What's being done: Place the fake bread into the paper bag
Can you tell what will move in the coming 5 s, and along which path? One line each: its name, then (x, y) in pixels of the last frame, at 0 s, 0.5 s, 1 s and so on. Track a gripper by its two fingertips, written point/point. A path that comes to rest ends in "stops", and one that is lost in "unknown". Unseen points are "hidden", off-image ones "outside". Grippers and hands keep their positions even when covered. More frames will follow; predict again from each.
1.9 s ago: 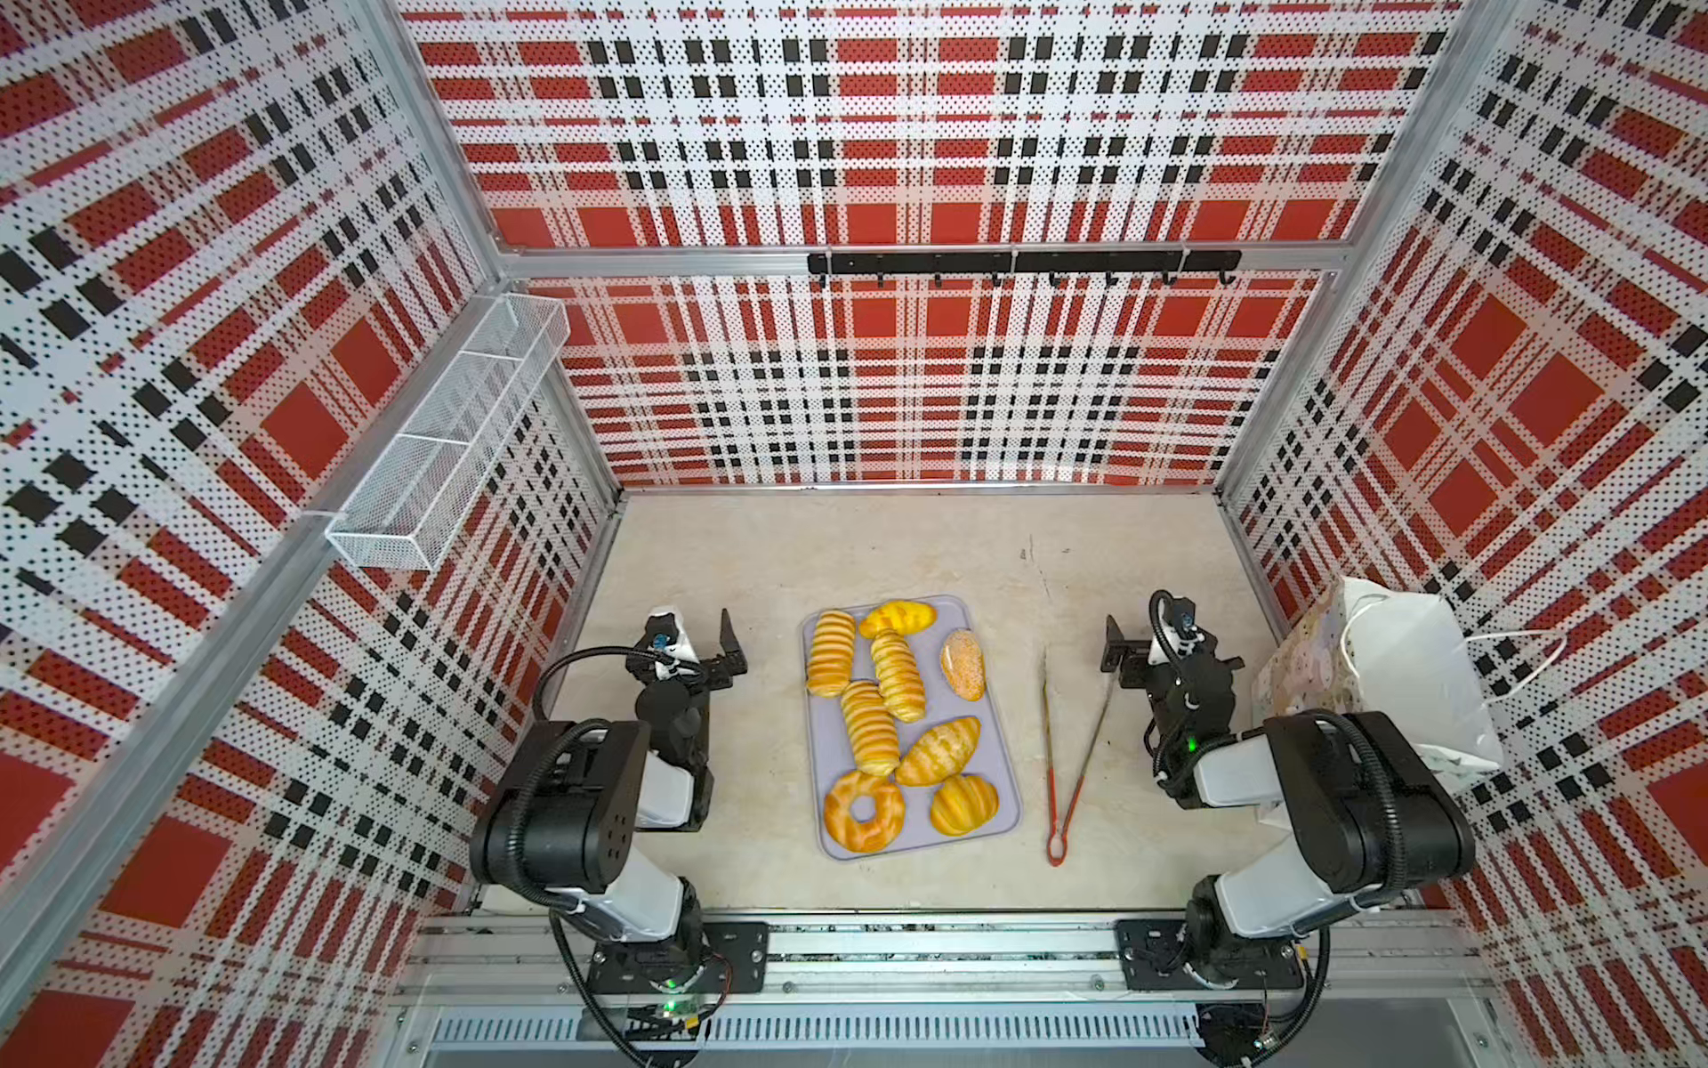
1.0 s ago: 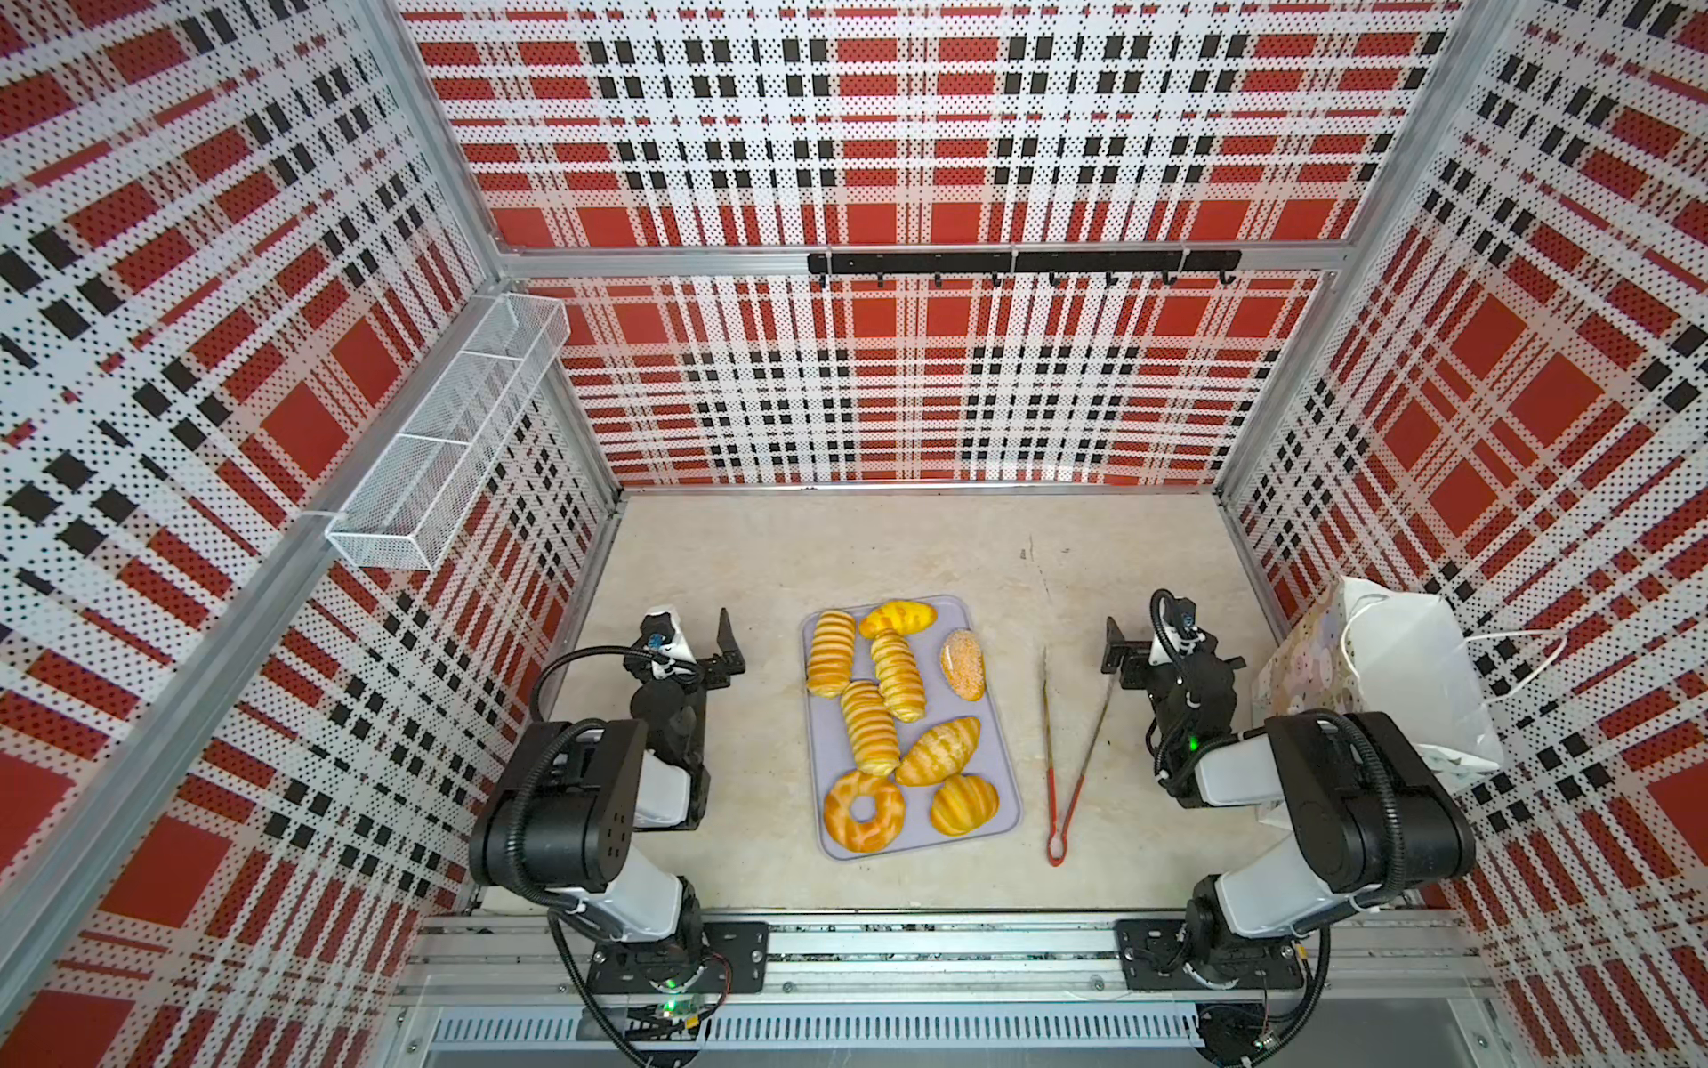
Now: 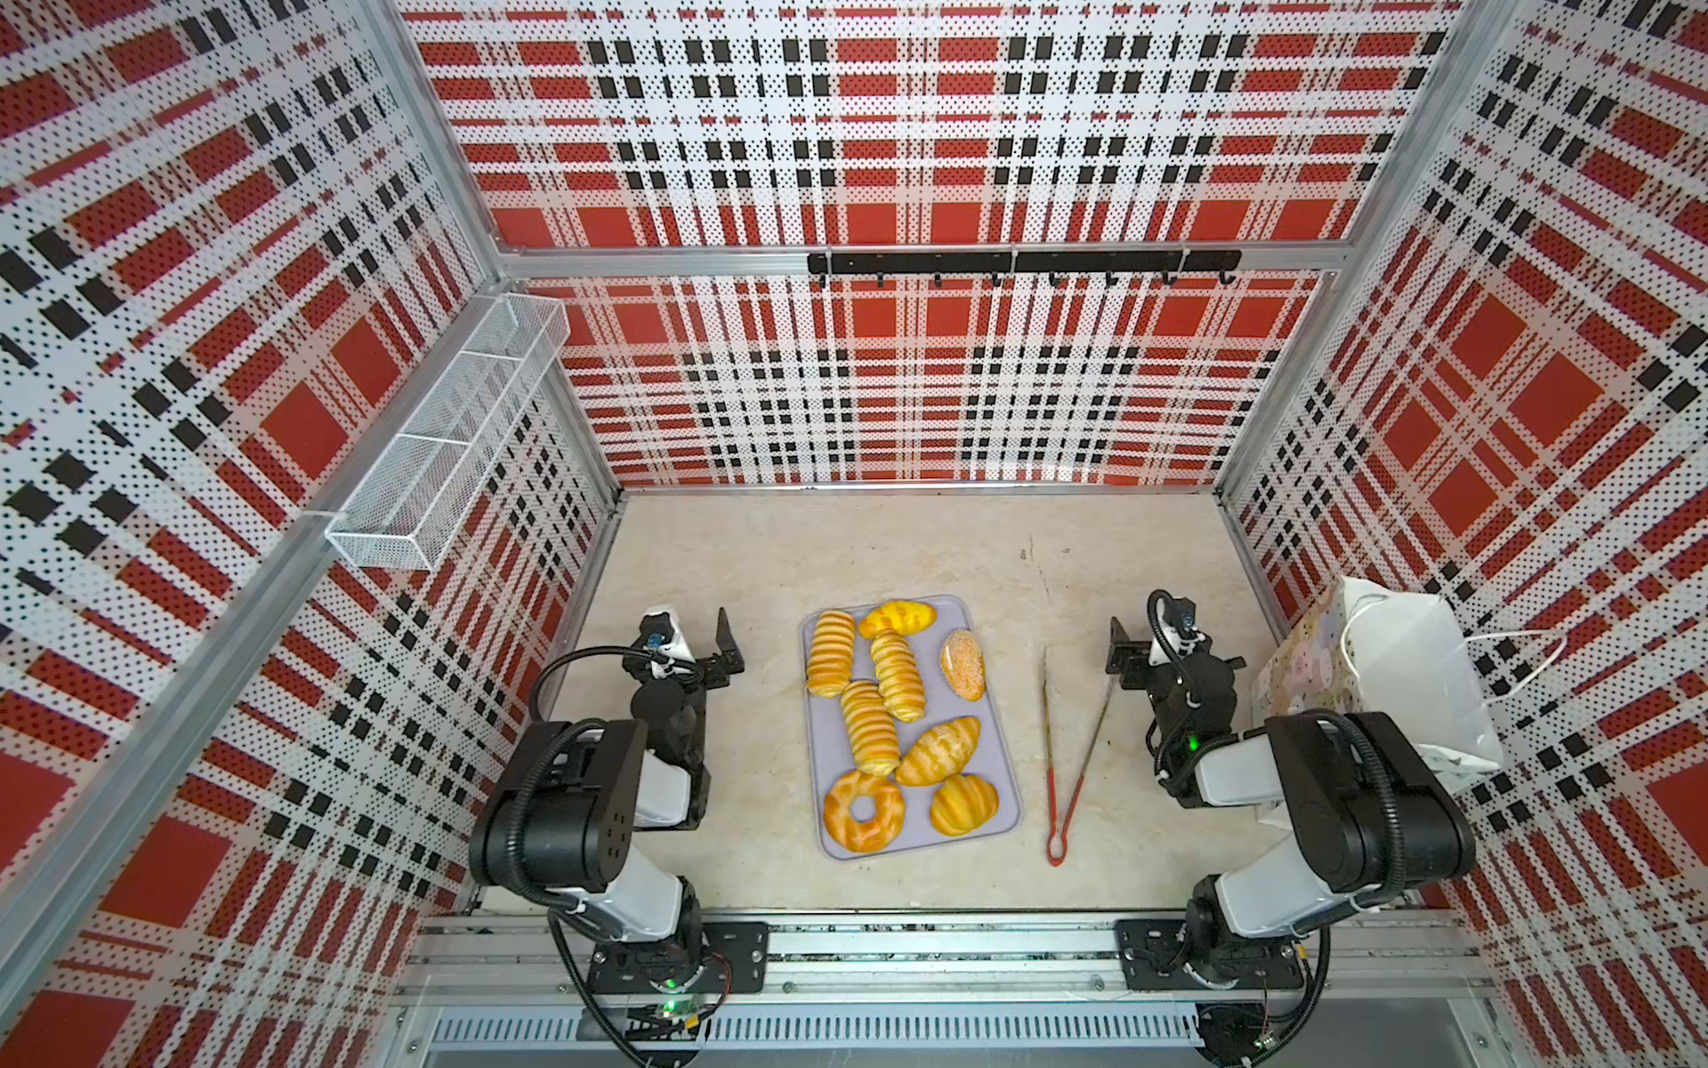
red-handled metal tongs: (1067, 756) (1067, 756) (1067, 756) (1067, 756) (1067, 756) (1067, 756) (1066, 754) (1054, 687) (1010, 582) (969, 550) (963, 553)
robot's left gripper: (655, 624)/(722, 612) (689, 558)/(763, 540) (757, 603)/(818, 579) (817, 657)/(869, 646) (849, 680)/(894, 673) (854, 680)/(896, 675) (848, 674)/(890, 668) (845, 655)/(885, 649) (902, 623)/(933, 641) (946, 615)/(956, 642) (963, 633)/(966, 645)
robot's right gripper: (1115, 621)/(1172, 620) (1140, 541)/(1197, 549) (1087, 617)/(1129, 623) (1060, 722)/(1106, 730) (1053, 747)/(1106, 761) (1042, 758)/(1094, 773) (1047, 753)/(1086, 761) (1053, 706)/(1061, 708) (996, 564)/(1001, 564) (956, 568)/(958, 565) (952, 576)/(953, 574)

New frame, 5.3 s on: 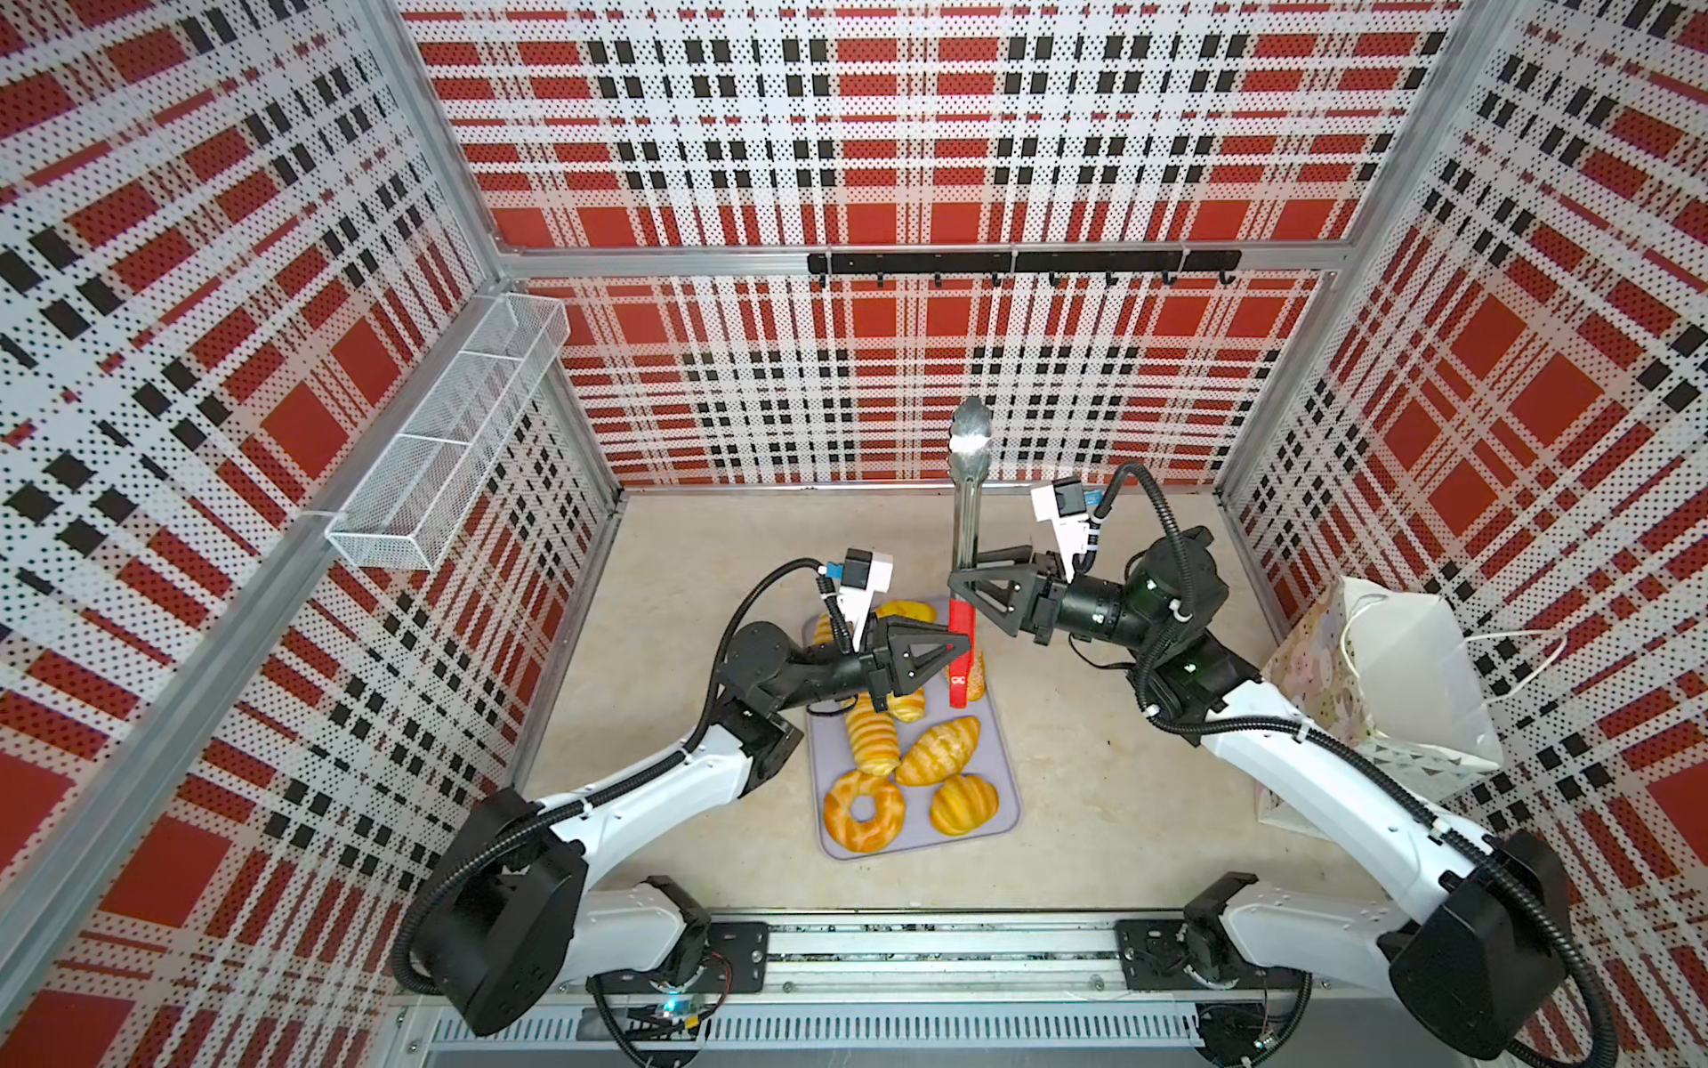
red-handled metal tongs: (963, 553) (851, 497) (854, 521) (847, 524) (835, 523) (839, 526) (841, 526) (832, 529) (825, 531) (852, 535) (953, 550)
floral paper bag: (1372, 702) (1372, 702) (1372, 702) (1371, 704) (1368, 708) (1337, 696) (1262, 667) (1156, 601) (1057, 539) stops
robot's left gripper: (964, 634)/(965, 638) (865, 576)/(868, 578) (857, 595)/(861, 597) (855, 600)/(859, 602) (843, 599)/(847, 600) (844, 601)/(847, 602) (843, 601)/(847, 603) (828, 600)/(833, 601) (828, 602)/(833, 602) (847, 606)/(852, 608) (950, 628)/(954, 631)
robot's right gripper: (952, 577)/(955, 564) (1202, 482)/(1274, 503) (1287, 586)/(1372, 616) (1290, 560)/(1374, 587) (1312, 578)/(1398, 606) (1352, 615)/(1398, 633) (1236, 532)/(1238, 533) (1039, 478)/(1040, 478) (1008, 485)/(1052, 478) (1072, 527)/(1133, 515) (988, 615)/(1009, 592)

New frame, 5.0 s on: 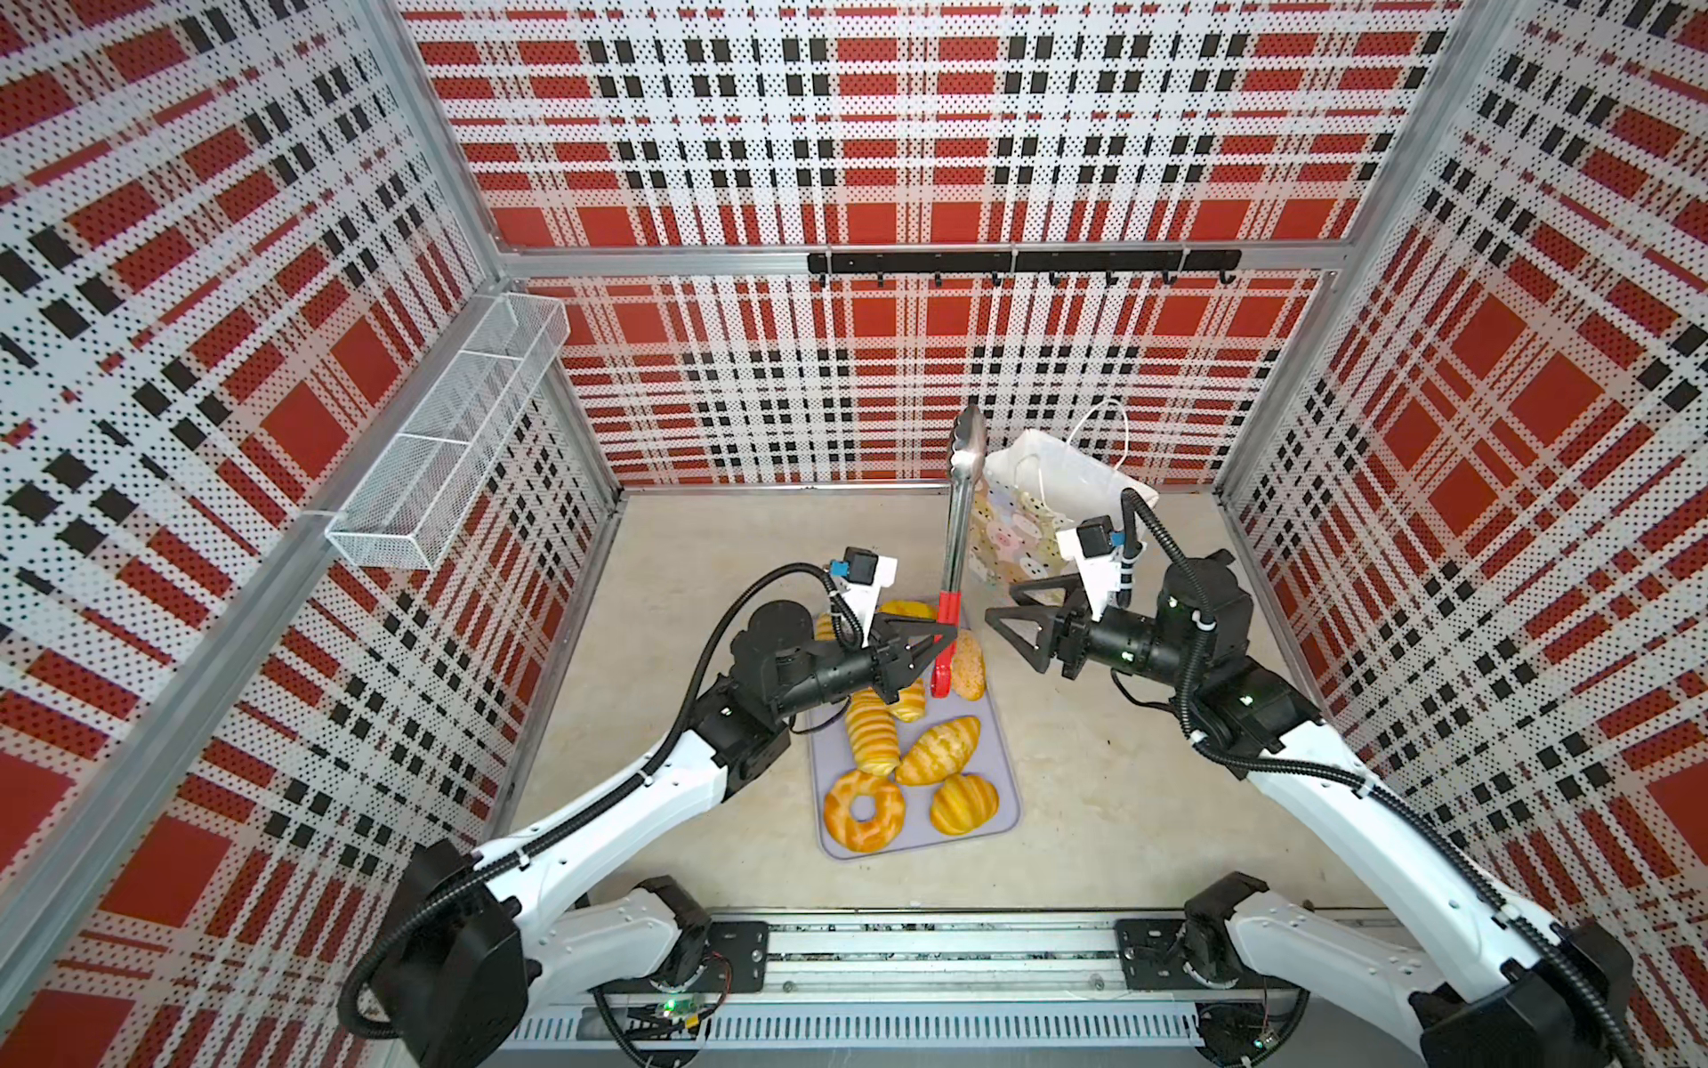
red-handled metal tongs: (953, 550) (974, 546) (963, 542) (943, 550) (939, 553) (943, 549) (945, 538) (951, 548) (970, 586) (993, 631) (1017, 672)
robot's left gripper: (950, 628)/(954, 631) (972, 625)/(977, 629) (978, 624)/(983, 631) (905, 560)/(920, 584) (943, 549)/(950, 562) (950, 555)/(953, 560) (956, 538)/(958, 543) (828, 535)/(860, 554) (799, 578)/(846, 592) (782, 594)/(836, 604) (788, 614)/(841, 618)
robot's right gripper: (988, 615)/(1009, 592) (967, 592)/(973, 578) (954, 595)/(954, 588) (940, 592)/(941, 586) (937, 606)/(936, 601) (937, 612)/(936, 596) (934, 625)/(934, 619) (962, 602)/(966, 598) (996, 665)/(1004, 659) (1006, 684)/(1020, 674) (1026, 723)/(1041, 718)

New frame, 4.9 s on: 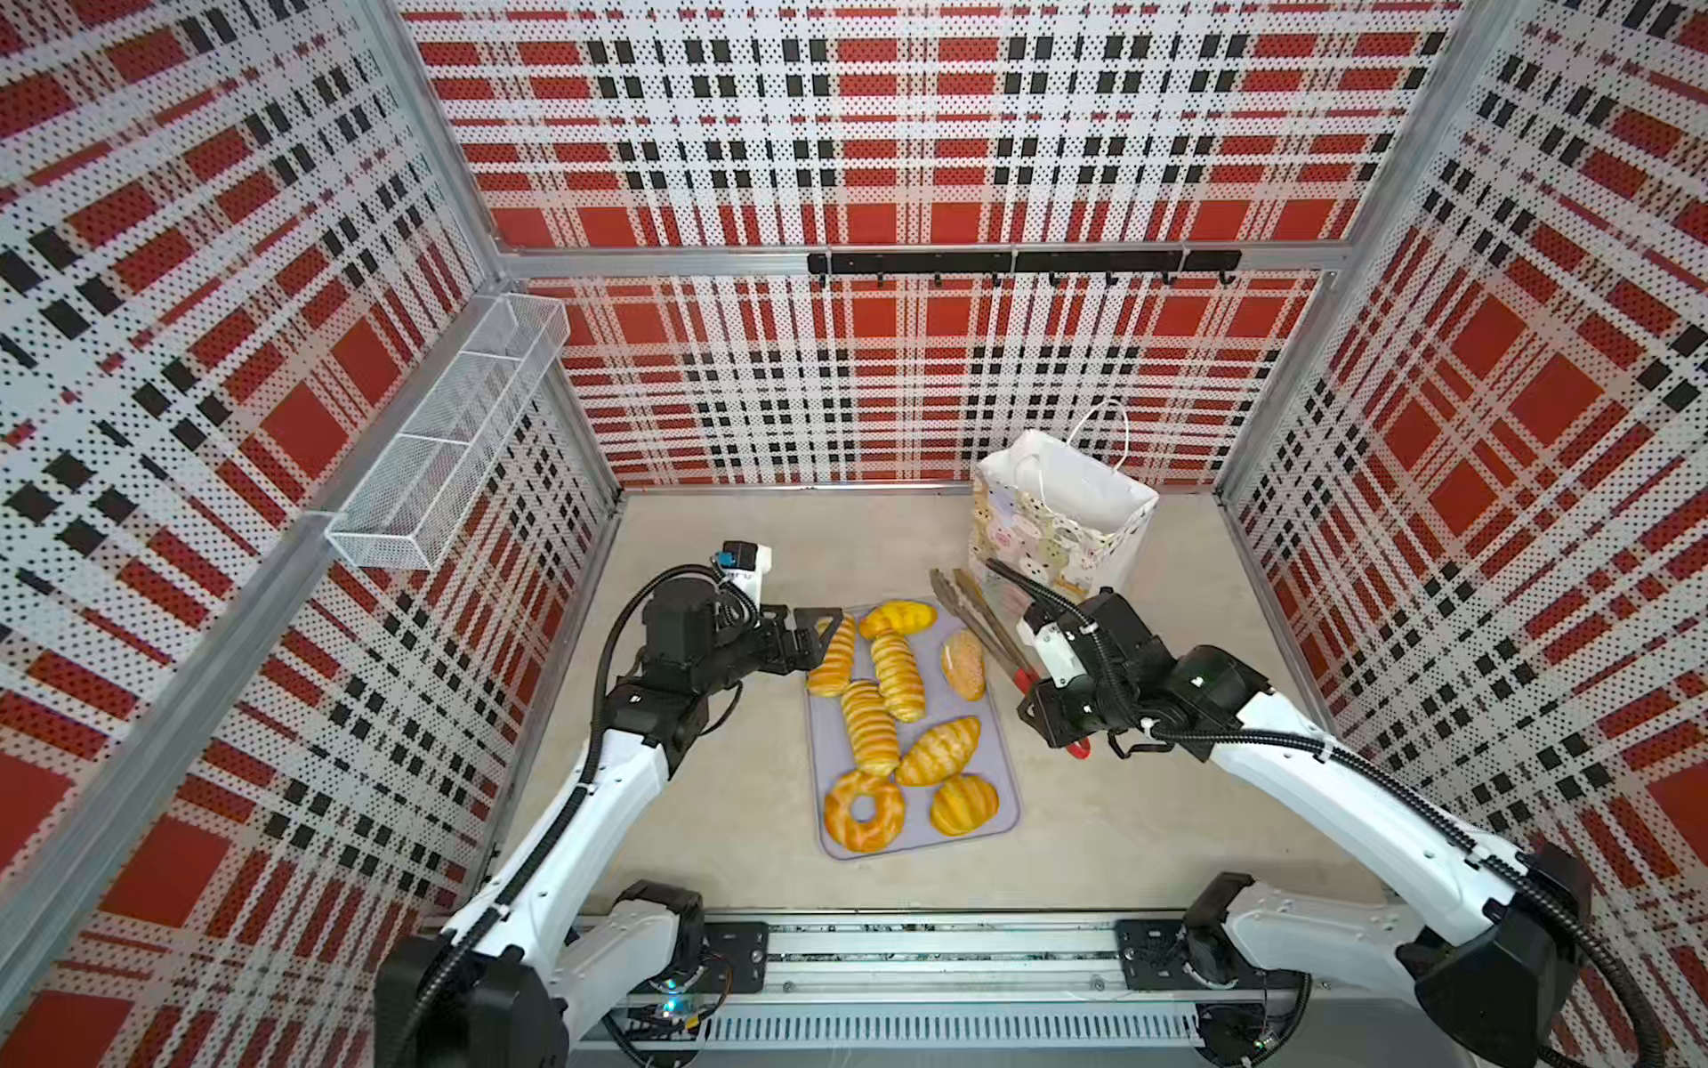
red-handled metal tongs: (1009, 659) (1025, 692) (1029, 709) (1022, 715) (1013, 718) (1003, 721) (999, 704) (1004, 653) (1008, 594) (1069, 516) (1126, 522)
oval sugared bread: (963, 665) (963, 665) (963, 665) (959, 666) (953, 667) (947, 667) (931, 644) (932, 582) (936, 515) (1015, 422) (1096, 425)
robot's left gripper: (786, 610)/(840, 614) (824, 629)/(877, 643) (828, 637)/(880, 650) (833, 650)/(882, 662) (838, 658)/(886, 669) (833, 653)/(881, 664) (828, 649)/(877, 660) (815, 629)/(865, 645) (818, 614)/(866, 630) (860, 585)/(905, 609) (872, 567)/(918, 588)
robot's right gripper: (1021, 713)/(1035, 707) (1044, 758)/(1062, 753) (1035, 766)/(1053, 762) (1027, 769)/(1044, 767) (1014, 771)/(1030, 769) (1011, 773)/(1022, 771) (1010, 763)/(1019, 761) (1016, 733)/(1024, 729) (1022, 691)/(1030, 686) (1077, 599)/(1089, 595) (1120, 584)/(1133, 583)

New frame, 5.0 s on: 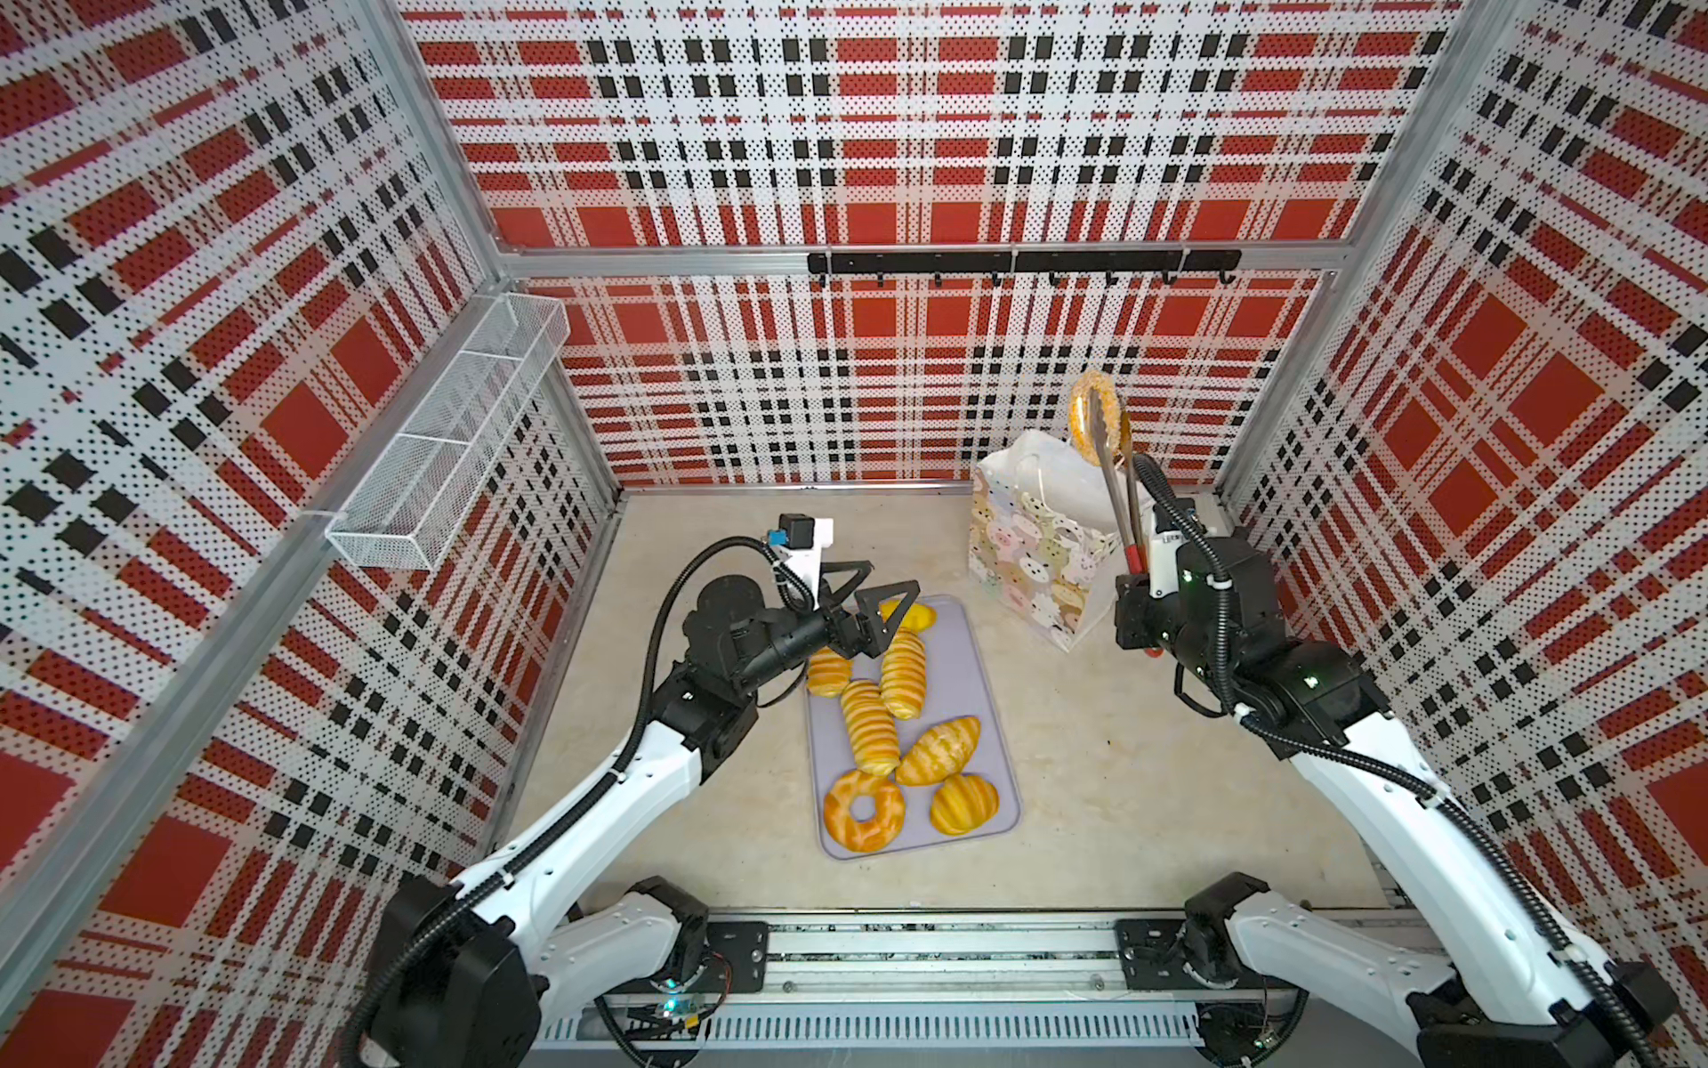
red-handled metal tongs: (1126, 521) (1120, 544) (1117, 551) (1117, 545) (1108, 536) (1058, 590) (1039, 653) (1020, 710) (1008, 725) (1000, 730) (991, 721)
oval sugared bread: (1097, 422) (1083, 463) (1081, 475) hidden hidden hidden hidden hidden hidden hidden hidden
robot's left gripper: (871, 566)/(917, 588) (871, 578)/(923, 597) (856, 579)/(914, 596) (858, 583)/(917, 598) (849, 585)/(908, 596) (799, 613)/(862, 616) (775, 637)/(839, 636) (791, 666)/(848, 663) (797, 676)/(852, 672) (808, 685)/(864, 683) (809, 689)/(864, 686)
robot's right gripper: (1121, 581)/(1134, 580) (1116, 605)/(1132, 604) (1110, 611)/(1130, 609) (1105, 612)/(1122, 610) (1104, 620)/(1118, 615) (1067, 680)/(1077, 672) (1034, 736)/(1042, 729) (1031, 764)/(1043, 759) (1014, 778)/(1030, 775) (1004, 781)/(1020, 780) (993, 774)/(1009, 774)

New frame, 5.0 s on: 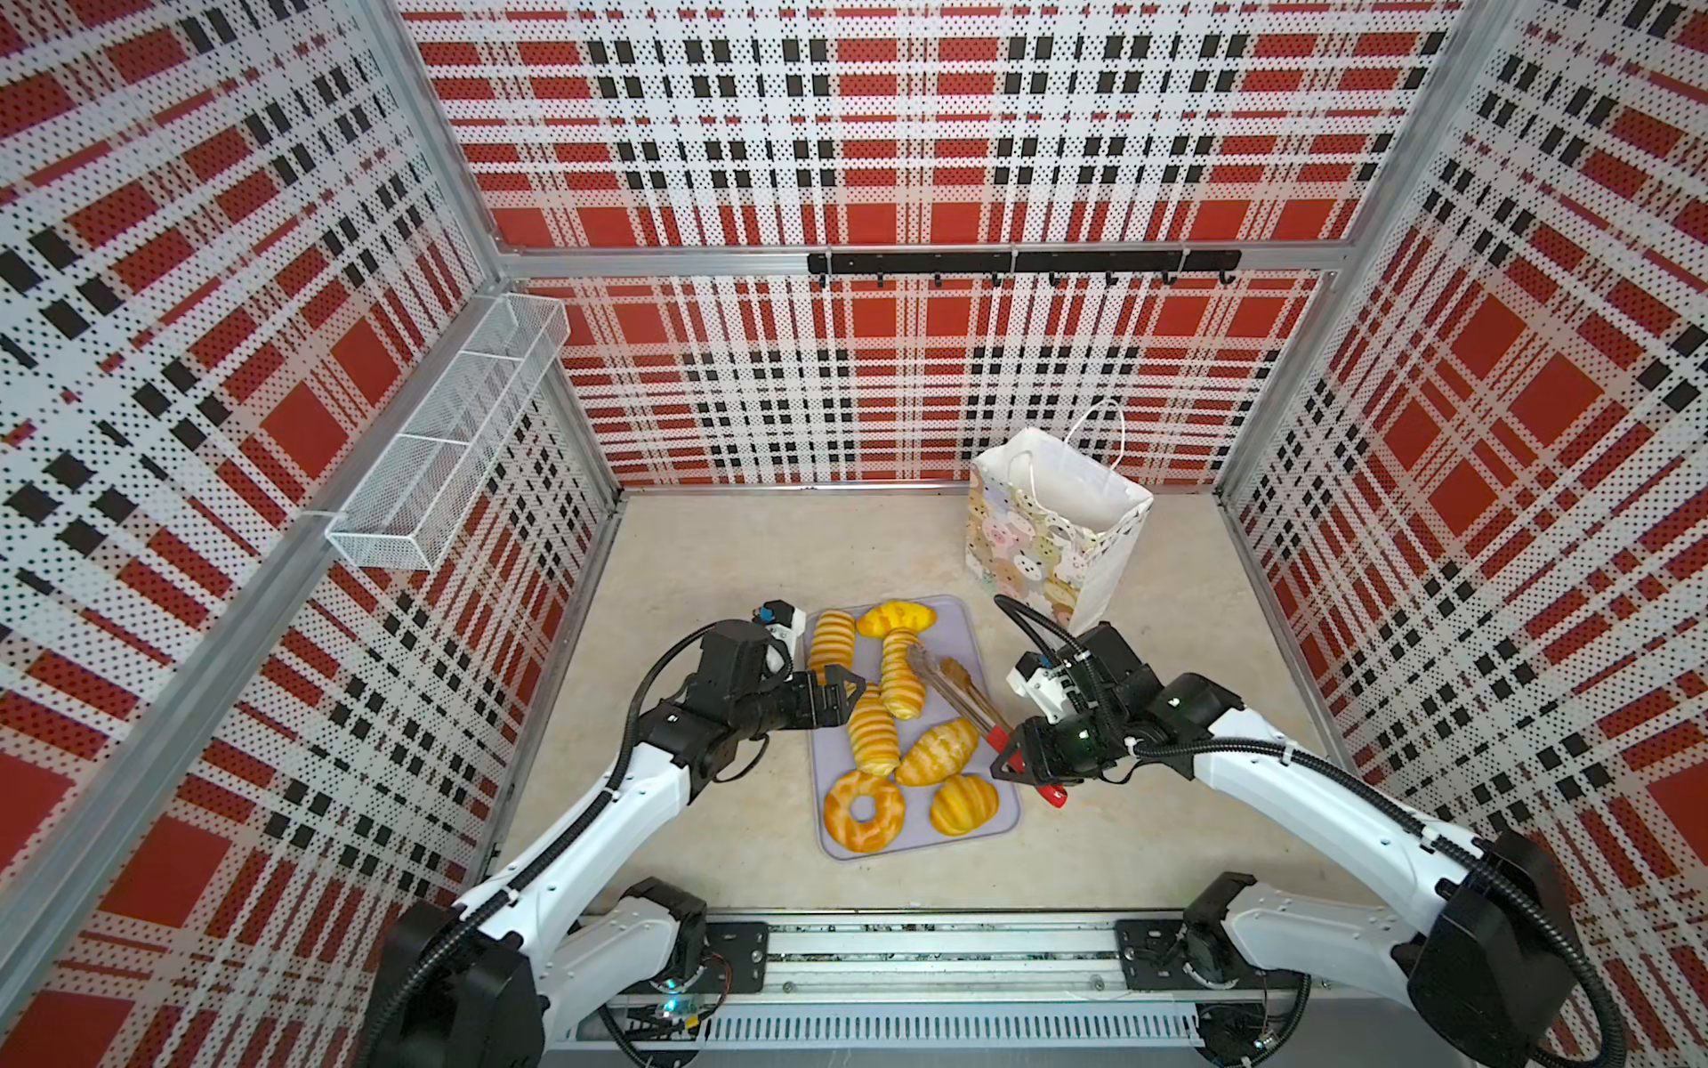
red-handled metal tongs: (990, 721) (979, 723) (962, 721) (957, 716) (967, 709) (989, 700) (1004, 669) (1017, 634) (1040, 574) (1085, 527) (1124, 515)
long ridged bread: (902, 673) (902, 673) (902, 673) (893, 669) (896, 647) (910, 625) (931, 587) (953, 549) (991, 481) (1054, 428) (1105, 414)
robot's left gripper: (809, 689)/(865, 686) (809, 690)/(865, 686) (809, 693)/(865, 689) (810, 693)/(866, 690) (802, 681)/(858, 679) (797, 672)/(852, 672) (809, 665)/(860, 671) (818, 642)/(869, 648) (840, 605)/(890, 612) (837, 573)/(888, 581) (828, 577)/(880, 583)
robot's right gripper: (993, 774)/(1009, 774) (985, 772)/(1002, 773) (968, 778)/(985, 778) (966, 775)/(976, 775) (981, 767)/(989, 766) (1003, 765)/(1011, 761) (1024, 743)/(1033, 738) (1030, 715)/(1041, 708) (1040, 653)/(1055, 645) (1092, 597)/(1110, 593) (1101, 595)/(1121, 594)

